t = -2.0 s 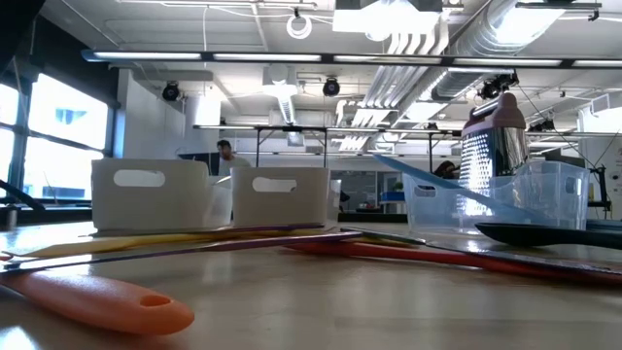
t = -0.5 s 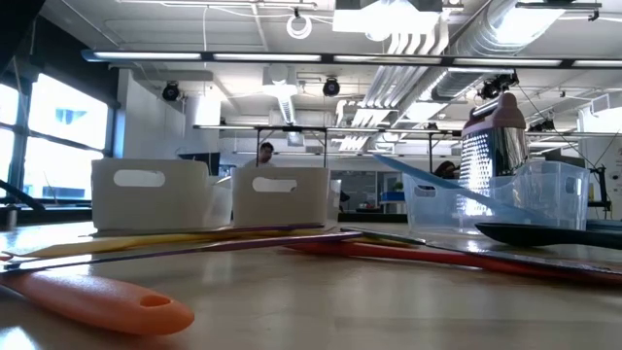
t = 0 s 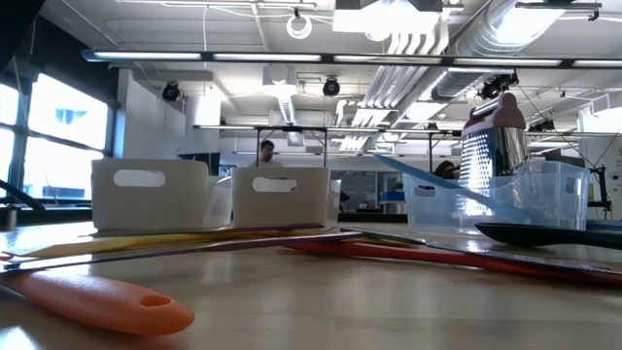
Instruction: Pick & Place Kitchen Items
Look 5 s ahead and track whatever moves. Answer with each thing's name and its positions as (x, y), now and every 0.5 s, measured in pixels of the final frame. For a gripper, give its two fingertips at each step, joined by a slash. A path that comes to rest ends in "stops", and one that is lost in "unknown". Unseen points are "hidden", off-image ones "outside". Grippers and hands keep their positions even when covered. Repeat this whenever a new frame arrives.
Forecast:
pink and purple utensil: hidden hidden hidden hidden hidden hidden hidden (196, 23) (190, 122) (172, 147) (173, 165)
robot's left gripper: outside outside outside outside outside outside outside (185, 40)/(185, 40) (181, 141)/(181, 141) (158, 161)/(158, 161) (152, 169)/(153, 169)

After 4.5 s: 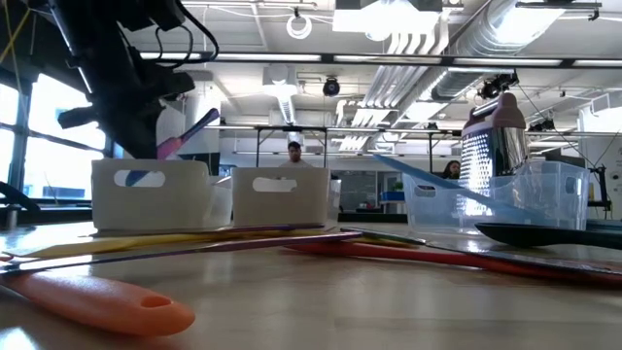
pink and purple utensil: (172, 147) (173, 165) (174, 184) (175, 195) stops
white plastic bin: (159, 196) (159, 197) (158, 197) (157, 197) (157, 197) (157, 197) (153, 196) (147, 196) stops
robot's left gripper: (158, 161)/(158, 161) (152, 169)/(153, 169) (156, 176)/(157, 176) (162, 173)/(163, 172) (164, 168)/(165, 168) (161, 169)/(165, 168) (139, 174)/(157, 162) (186, 123)/(201, 108) (200, 40)/(209, 8) (162, 6)/outside (160, 16)/outside
robot's right gripper: outside outside outside outside outside outside outside outside outside outside outside/(365, 26)

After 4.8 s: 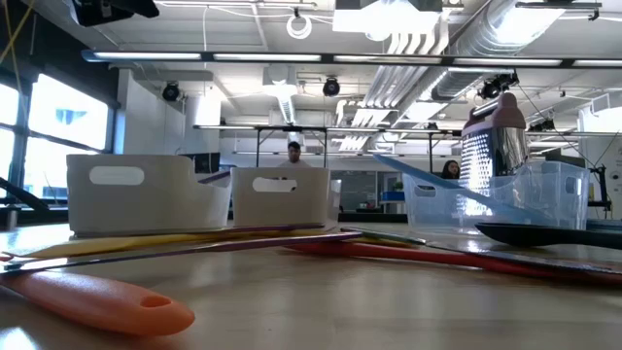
black serving spoon: (559, 236) (559, 236) (559, 236) (559, 236) (559, 236) (557, 235) (545, 234) (538, 226) (534, 157) (549, 5) hidden
robot's left gripper: (158, 6)/outside (160, 42)/(158, 1) (170, 38)/outside (171, 39)/outside (175, 33)/outside (181, 25)/outside (181, 25)/outside (180, 25)/outside (181, 26)/outside outside outside
robot's right gripper: outside (491, 89)/(463, 110) outside outside outside/(619, 224) outside outside (618, 258)/(615, 257) (609, 188)/(606, 190) outside outside

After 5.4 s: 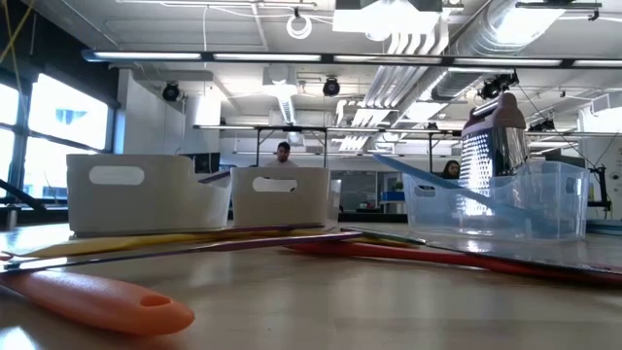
black serving spoon: hidden hidden hidden hidden hidden hidden hidden hidden (442, 8) (449, 20) (470, 30)
robot's right gripper: outside outside outside outside outside outside outside outside (400, 13)/outside (383, 8)/outside outside

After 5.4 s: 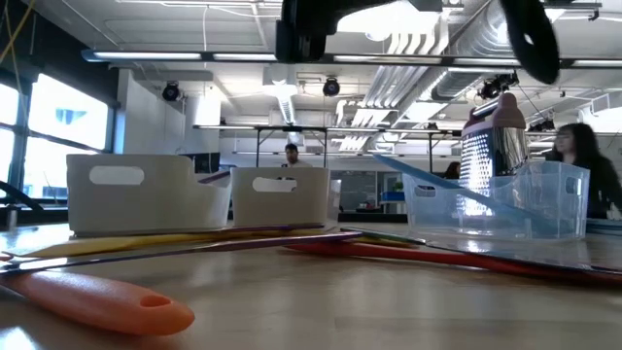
black serving spoon: (529, 31) (595, 21) (496, 46) (468, 111) (465, 150) (474, 173) (476, 175) (473, 189) (470, 193) stops
robot's left gripper: outside (377, 33)/outside outside outside outside outside outside outside outside outside outside
robot's right gripper: outside outside (458, 51)/(459, 54) (434, 113)/(436, 116) (444, 157)/(446, 159) (447, 181)/(450, 183) (444, 187)/(447, 190) (434, 178)/(438, 183) (424, 167)/(434, 180) (415, 106)/(416, 124) outside/(432, 0)

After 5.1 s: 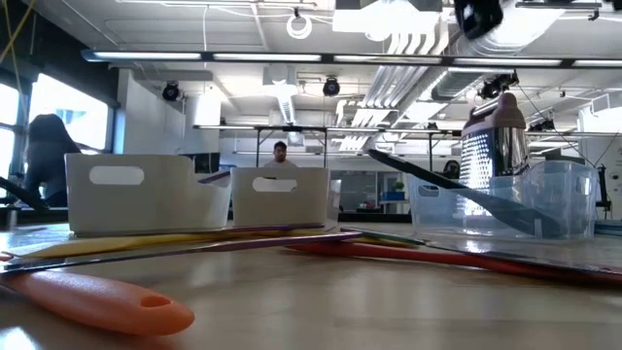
iridescent metal knife: (183, 251) (183, 251) (183, 251) (183, 251) (183, 251) (183, 251) (184, 250) (190, 246) (216, 216) (253, 198) (316, 22)
robot's right gripper: outside outside (325, 53)/(297, 65) (297, 167)/(271, 159) (307, 231)/(274, 220) (299, 260)/(267, 252) (285, 261)/(279, 260) (293, 266)/(289, 266) (295, 228)/(291, 229) (354, 195)/(350, 195) (389, 44)/(385, 46)

